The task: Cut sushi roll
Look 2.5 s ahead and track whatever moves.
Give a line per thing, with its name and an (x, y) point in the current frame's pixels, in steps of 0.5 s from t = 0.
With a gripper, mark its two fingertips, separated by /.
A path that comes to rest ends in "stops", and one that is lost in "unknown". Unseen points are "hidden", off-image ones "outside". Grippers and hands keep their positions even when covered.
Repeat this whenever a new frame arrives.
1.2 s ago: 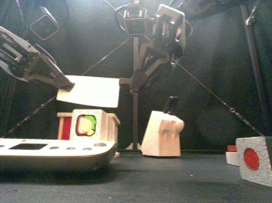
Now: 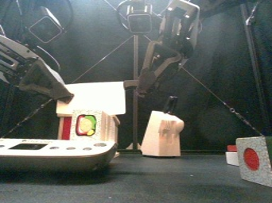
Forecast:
white toy cleaver with dark handle: (94, 98) (93, 100) (92, 105) (92, 114) (91, 119) (91, 123)
left gripper: (71, 100)/(72, 97) (69, 101)/(71, 98) (69, 106)/(71, 103) (68, 114)/(70, 111) (67, 119)/(69, 116) (66, 122)/(68, 119)
right gripper: (141, 95)/(143, 91) (140, 98)/(142, 94) (140, 104)/(142, 100) (141, 112)/(143, 108) (141, 118)/(143, 114) (142, 122)/(143, 118)

